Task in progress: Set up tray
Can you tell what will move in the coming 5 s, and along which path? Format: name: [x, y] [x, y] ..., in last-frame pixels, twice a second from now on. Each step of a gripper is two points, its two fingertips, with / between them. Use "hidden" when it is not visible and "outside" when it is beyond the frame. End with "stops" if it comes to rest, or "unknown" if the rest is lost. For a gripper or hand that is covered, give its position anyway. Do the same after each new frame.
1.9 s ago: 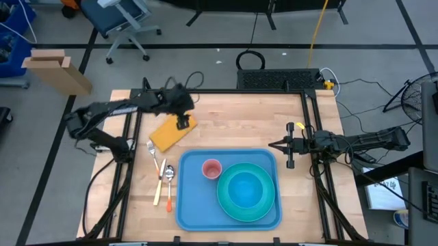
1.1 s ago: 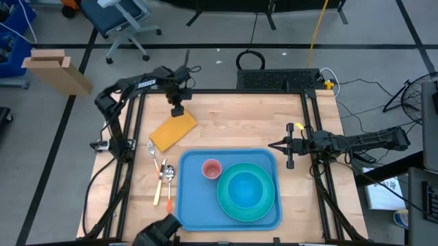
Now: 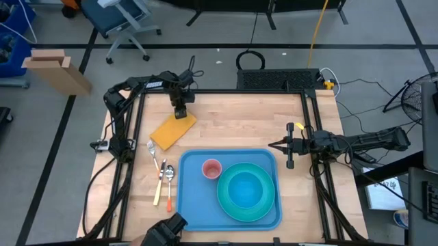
yellow napkin: [173, 130] [181, 120] [185, 107] [190, 135] [191, 161] [192, 187] [194, 199] [203, 217] [192, 206] [191, 197] [193, 191]
robot's left gripper: [183, 115]/[184, 115] [184, 103]/[184, 104] [179, 97]/[179, 98] [182, 125]/[182, 126] [181, 158]/[181, 159] [182, 180]/[182, 181] [186, 197]/[186, 198] [194, 214]/[194, 214] [185, 192]/[185, 192] [184, 181]/[184, 182] [186, 171]/[187, 172]

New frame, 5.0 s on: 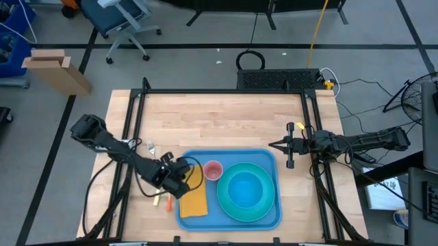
orange-handled spoon: [170, 187] [170, 187] [170, 187] [170, 187] [170, 187] [170, 187] [171, 187] [174, 187] [170, 186] [183, 182] [198, 189]
robot's left gripper: [186, 171]/[187, 172] [190, 168]/[190, 168] [190, 167]/[192, 174] [181, 162]/[184, 172] [169, 182]/[176, 187] [164, 181]/[171, 185] [167, 182]/[173, 187] [170, 184]/[172, 185] [172, 179]/[172, 179] [187, 180]/[188, 180] [199, 179]/[199, 179]

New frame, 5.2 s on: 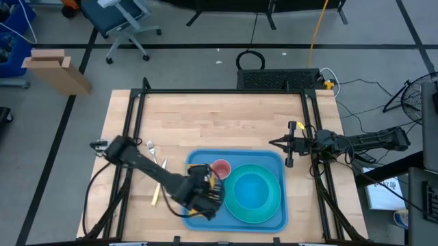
robot's left gripper: [205, 184]/[206, 185] [203, 185]/[203, 185] [203, 182]/[204, 182] [206, 181]/[206, 181] [207, 185]/[207, 185] [205, 186]/[207, 186] [203, 184]/[209, 185] [183, 184]/[189, 188] [160, 190]/[167, 194] [156, 191]/[162, 194] [164, 191]/[170, 193]

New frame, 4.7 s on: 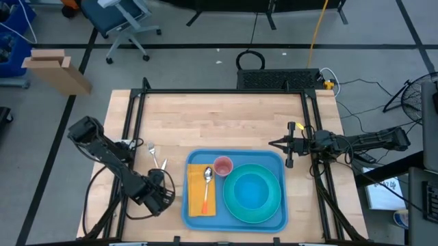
cream-handled knife: [159, 182] [159, 182] [159, 182] [159, 182] [159, 182] [159, 182] [159, 182] [159, 182] [159, 182] [169, 183] [181, 184]
robot's left gripper: [155, 190]/[161, 193] [174, 188]/[176, 189] [184, 182]/[185, 185] [219, 167]/[218, 189] [207, 162]/[210, 178] [163, 174]/[176, 184] [152, 187]/[168, 193] [148, 188]/[164, 193] [153, 191]/[161, 193] [159, 192]/[161, 193] [165, 186]/[167, 187]

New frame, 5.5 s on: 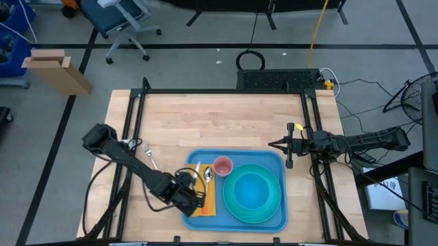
robot's left gripper: [190, 198]/[193, 198] [201, 202]/[204, 203] [199, 202]/[202, 202] [197, 201]/[199, 202] [196, 202]/[199, 202] [196, 200]/[201, 201] [194, 201]/[201, 203] [168, 177]/[172, 181] [154, 173]/[156, 174] [164, 172]/[170, 172] [148, 166]/[164, 164]

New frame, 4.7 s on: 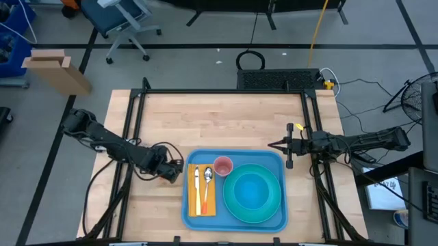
orange-handled fork: hidden [153, 161] [153, 161] [156, 161] [166, 159] [187, 161] [201, 175] [202, 189] [200, 191] stops
robot's left gripper: [161, 168]/[173, 168] [149, 162]/[163, 160] [149, 161]/[157, 159] [153, 160]/[156, 159] [162, 157]/[162, 157] [183, 157]/[183, 157] [213, 173]/[213, 173] [213, 180]/[213, 180] [208, 188]/[208, 188] [204, 188]/[205, 188] [200, 189]/[201, 189]

